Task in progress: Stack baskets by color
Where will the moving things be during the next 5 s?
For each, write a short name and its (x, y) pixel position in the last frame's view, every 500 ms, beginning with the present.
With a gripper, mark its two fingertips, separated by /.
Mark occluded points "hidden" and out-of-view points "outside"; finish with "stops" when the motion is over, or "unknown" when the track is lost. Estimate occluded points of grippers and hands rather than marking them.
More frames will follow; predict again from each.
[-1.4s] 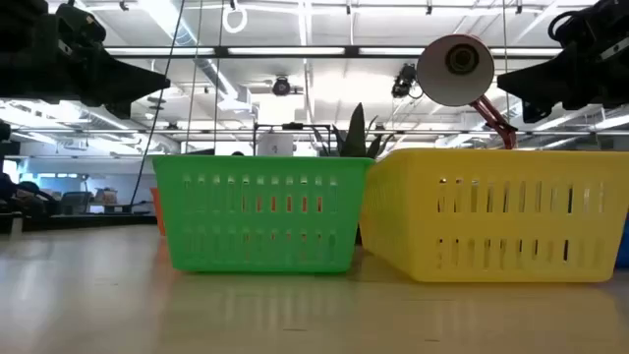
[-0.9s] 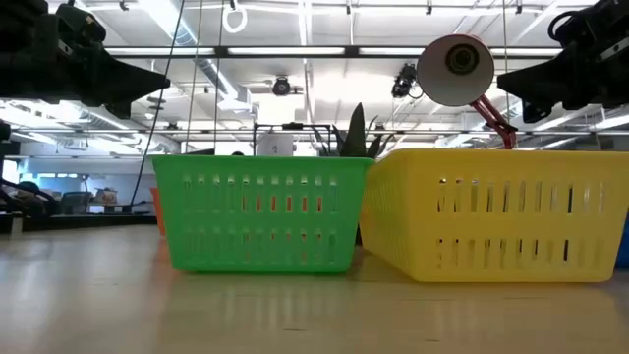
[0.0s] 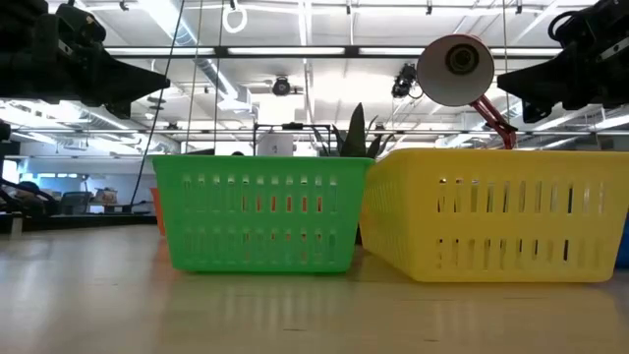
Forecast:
black plastic basket: hidden hidden hidden hidden hidden hidden hidden hidden (254, 187) (249, 168) (245, 148)
robot's right gripper: (494, 84)/(493, 85) (494, 84)/(493, 85) (494, 45)/(493, 46) (445, 41)/(445, 41) (318, 134)/(321, 136) (256, 171)/(263, 172) (269, 204)/(275, 202) (269, 205)/(269, 205) (232, 170)/(232, 170) (199, 151)/(200, 151) (228, 139)/(228, 138)

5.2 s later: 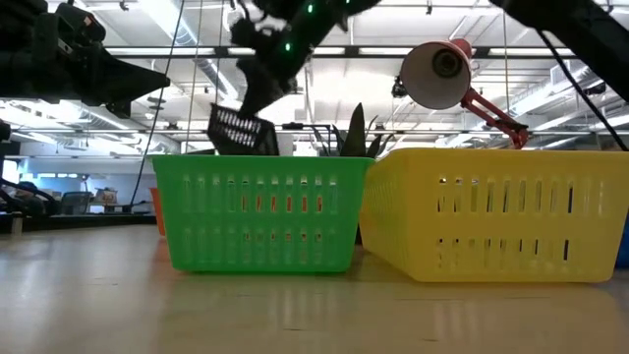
black plastic basket: (244, 141) (223, 80) (88, 34) (5, 167) (47, 187) (61, 210) (61, 211) (59, 212) (54, 213) (40, 215) (30, 216)
green plastic basket: (260, 212) (260, 212) (260, 212) (260, 212) (260, 212) (260, 212) (260, 212) (235, 209) (173, 202) (122, 204) (79, 207)
robot's right gripper: (236, 117)/(237, 117) (243, 79)/(243, 78) outside outside outside outside (190, 11)/(195, 54) (205, 154)/(222, 155) (88, 190)/(91, 190) (41, 173)/(42, 173) outside

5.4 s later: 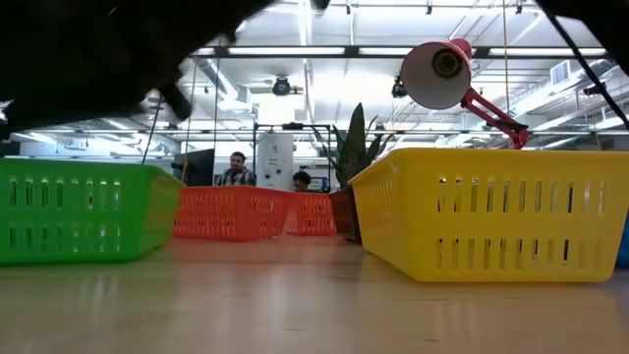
green plastic basket: (75, 211) (75, 211) (60, 210) (54, 209) (54, 209) (54, 209) (54, 209) (54, 209) (54, 209) (46, 210) (33, 211)
orange plastic basket: (222, 212) (222, 212) (222, 212) (222, 212) (233, 211) (252, 208) (224, 156) (175, 184) (144, 210) (137, 211) (126, 211)
robot's right gripper: outside/(3, 114) (194, 188)/(198, 187) (90, 184)/(91, 184) (218, 126)/(219, 124) (271, 204)/(259, 194) (257, 198)/(256, 196) (209, 109)/(211, 111) (154, 96)/(162, 103) (228, 35)/(239, 56) (274, 171)/(275, 171) (229, 190)/(229, 190)

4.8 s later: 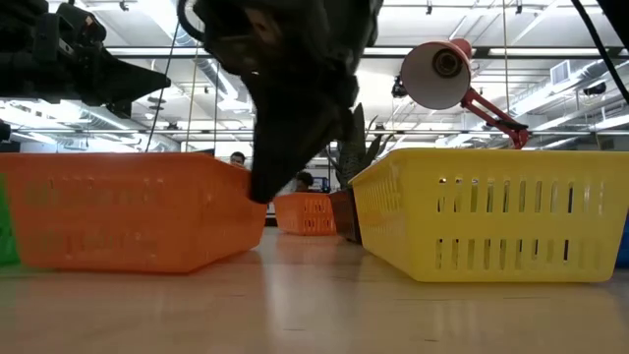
green plastic basket: (34, 210) (30, 211) (26, 211) (25, 211) (25, 211) (25, 211) (25, 211) (25, 211) (25, 211) (18, 211) (15, 211)
orange plastic basket: (130, 210) (122, 211) (113, 211) (110, 211) (110, 211) (110, 211) (107, 211) (106, 211) (106, 211) (92, 211) (86, 210)
yellow plastic basket: (491, 214) (491, 214) (491, 214) (491, 214) (475, 184) (356, 153) (316, 159) (309, 203) (310, 213) (281, 213) (267, 213)
robot's right gripper: (254, 200)/(254, 200) (232, 182)/(233, 182) outside (598, 69)/(529, 92) (533, 199)/(515, 199) (348, 118)/(347, 120) (296, 125)/(296, 129) (296, 76)/(296, 95) (434, 178)/(434, 178) (376, 212)/(377, 212) (397, 193)/(397, 193)

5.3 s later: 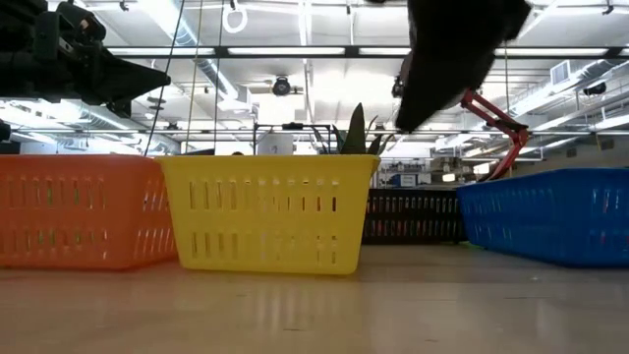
orange plastic basket: (86, 210) (86, 210) (86, 210) (86, 210) (86, 210) (89, 211) (104, 211) (105, 211) (102, 211) (82, 207) (88, 207)
yellow plastic basket: (268, 213) (268, 213) (268, 213) (268, 213) (268, 213) (272, 213) (301, 213) (303, 213) (297, 213) (261, 210) (265, 212)
robot's left gripper: (167, 79)/(166, 78) (168, 80)/(166, 78) (168, 80)/(166, 77) (167, 74)/(166, 71) (164, 34)/(163, 33) (55, 126)/(55, 126) outside (63, 132)/(63, 131) (84, 160)/(84, 160) (94, 167)/(94, 167) (74, 133)/(73, 133)
robot's right gripper: (401, 131)/(401, 132) outside (213, 19)/(214, 20) outside outside outside outside (425, 43)/(424, 44) (416, 187)/(416, 187) (355, 197)/(355, 197) (406, 117)/(406, 117)

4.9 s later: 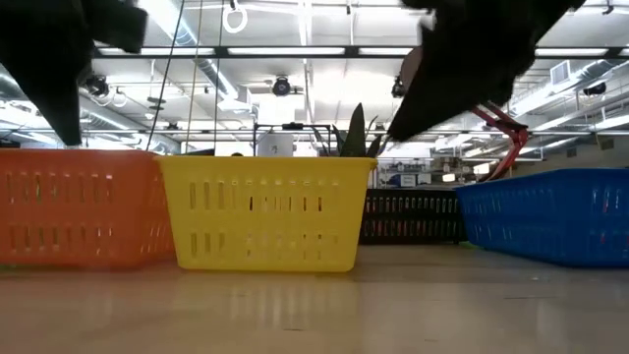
blue plastic basket: (565, 216) (565, 216) (565, 216) (565, 216) (565, 216) (547, 216) (502, 216) (465, 215) stops
robot's left gripper: (75, 142)/(75, 142) (131, 53)/(131, 52) (205, 17)/(205, 16) (181, 40)/(181, 39) outside outside outside stops
robot's right gripper: (394, 139)/(394, 139) (463, 94)/(463, 95) (345, 154)/(356, 160) (515, 73)/(490, 98) outside outside (561, 202)/(557, 203) (457, 201)/(449, 201) (510, 55)/(482, 72) (494, 162)/(483, 156) (471, 200)/(459, 196)

